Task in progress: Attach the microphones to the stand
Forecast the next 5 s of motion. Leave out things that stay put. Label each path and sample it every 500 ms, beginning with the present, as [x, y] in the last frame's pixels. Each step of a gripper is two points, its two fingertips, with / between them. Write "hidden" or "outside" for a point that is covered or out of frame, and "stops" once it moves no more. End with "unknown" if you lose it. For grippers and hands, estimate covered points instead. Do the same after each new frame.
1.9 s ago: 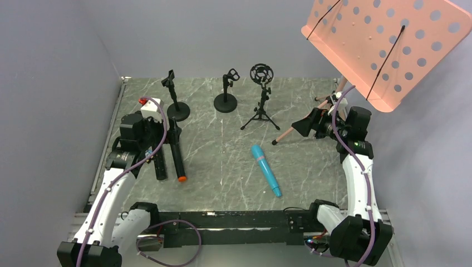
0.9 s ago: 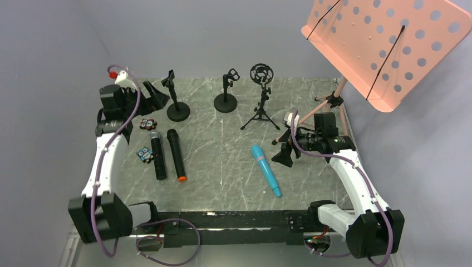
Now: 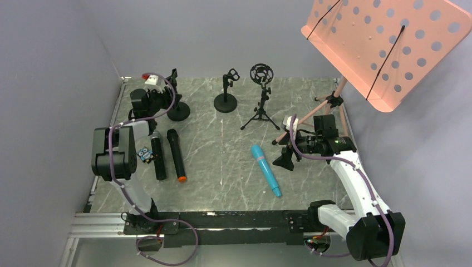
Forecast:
black round-base stand with spring clip: [176, 99] [176, 98] [188, 99] [212, 130] [219, 145] stops
robot's left gripper: [171, 93]/[181, 95] [171, 87]/[177, 88] [182, 88]/[184, 89] [218, 117]/[220, 120] [225, 136]/[227, 139] [214, 133]/[224, 147] [182, 130]/[201, 139] [175, 140]/[195, 145] [176, 148]/[195, 150] stops
robot's right gripper: [273, 162]/[278, 143] [273, 162]/[279, 143] [273, 162]/[279, 143] [273, 162]/[279, 143] [273, 162]/[279, 143] [273, 162]/[278, 143] [272, 162]/[278, 143] [267, 163]/[273, 148] [249, 160]/[264, 150] [250, 160]/[266, 153] [254, 159]/[264, 154]

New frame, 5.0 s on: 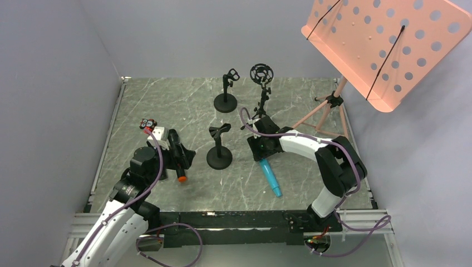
blue microphone: [266, 170] [268, 155] [259, 129] [247, 112] [237, 108] [233, 108] [236, 108] stops
robot's left gripper: [176, 149]/[195, 152] [190, 145]/[204, 159] [199, 134]/[210, 153] [205, 128]/[214, 148] [208, 120]/[218, 141] [210, 120]/[220, 140] [211, 103]/[222, 123] [236, 101]/[244, 116] [242, 106]/[245, 111] [242, 108]/[244, 114] [243, 111]/[245, 117]
robot's right gripper: [255, 159]/[264, 154] [255, 143]/[261, 139] [248, 123]/[249, 113] [237, 108]/[236, 99] [225, 104]/[224, 95] [222, 106]/[221, 96] [225, 103]/[225, 94] [224, 95]/[224, 87] [226, 94]/[226, 85] [232, 107]/[230, 90] [228, 105]/[227, 100]

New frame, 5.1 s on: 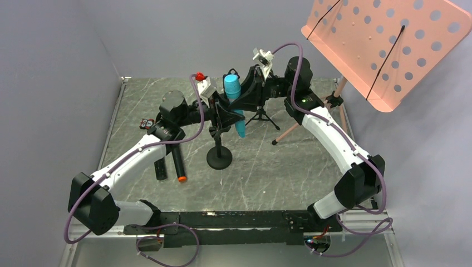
blue microphone: [235, 105] [235, 104] [236, 102] [236, 104] [236, 105] [234, 108] [230, 115] [230, 120] [227, 124] [228, 128] [228, 129]
robot's left gripper: [243, 110]/[245, 116] [211, 107]/[221, 126] [203, 129]/[213, 149] [212, 123]/[220, 143] [215, 127]/[221, 139] [217, 131]/[220, 137] [216, 131]/[219, 138] [217, 135]/[220, 141] [218, 135]/[220, 142] [217, 136]/[220, 142] [216, 134]/[222, 145]
robot's right gripper: [228, 106]/[227, 99] [230, 99]/[230, 91] [229, 101]/[229, 95] [230, 105]/[230, 99] [229, 105]/[229, 98] [228, 109]/[228, 102] [224, 117]/[222, 111] [223, 123]/[220, 117] [220, 128]/[218, 121] [221, 131]/[220, 124] [222, 131]/[220, 125]

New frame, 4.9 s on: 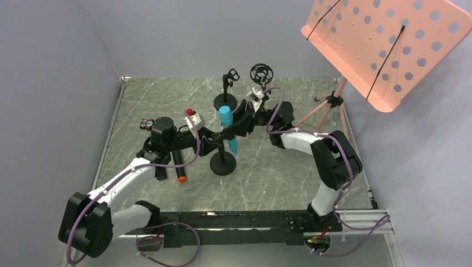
black round-base stand with spring clip: [223, 153] [223, 154] [223, 154] [223, 154] [223, 154] [222, 151] [203, 119] [181, 93] [172, 92] stops
blue microphone: [229, 129] [230, 131] [232, 131] [232, 131] [232, 131] [231, 126] [206, 90] [180, 63] [172, 63] [166, 66] [167, 65]
robot's left gripper: [217, 135]/[221, 145] [210, 130]/[219, 148] [202, 145]/[214, 162] [211, 143]/[223, 158] [223, 142]/[230, 155] [226, 144]/[228, 148] [203, 99]/[206, 102] [175, 82]/[179, 84] [171, 82]/[174, 84] [163, 86]/[178, 91] [152, 94]/[171, 95]
robot's right gripper: [222, 131]/[220, 125] [223, 140]/[221, 124] [233, 139]/[232, 120] [253, 146]/[254, 127] [260, 145]/[262, 126] [261, 145]/[263, 126] [261, 145]/[263, 126] [262, 149]/[263, 130] stops

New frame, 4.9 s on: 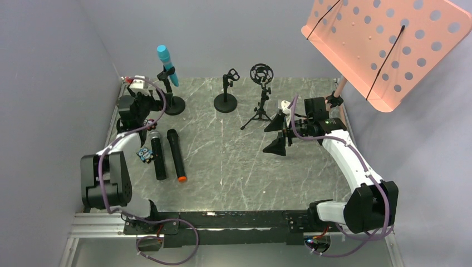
black round-base stand with ring holder: [226, 92] [226, 92] [226, 92] [226, 92] [226, 92] [226, 92] [226, 92] [225, 96] [222, 106] [222, 126] [225, 153]
robot's left gripper: [153, 91]/[172, 93] [156, 102]/[174, 103] [193, 100]/[209, 105] [211, 91]/[223, 100] [219, 87]/[227, 97] [223, 86]/[227, 94] [226, 85]/[230, 91] [229, 85]/[231, 88] [225, 92]/[227, 96] [221, 117]/[223, 121] [226, 143]/[228, 147]

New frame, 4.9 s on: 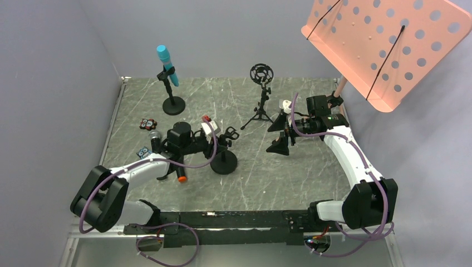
robot's left gripper: [226, 143]/[228, 147] [223, 138]/[231, 150] [208, 132]/[222, 148] [165, 134]/[182, 132] [153, 141]/[172, 135] [162, 143]/[181, 136] [165, 146]/[181, 140] [168, 148]/[183, 143] [170, 146]/[183, 142] stops

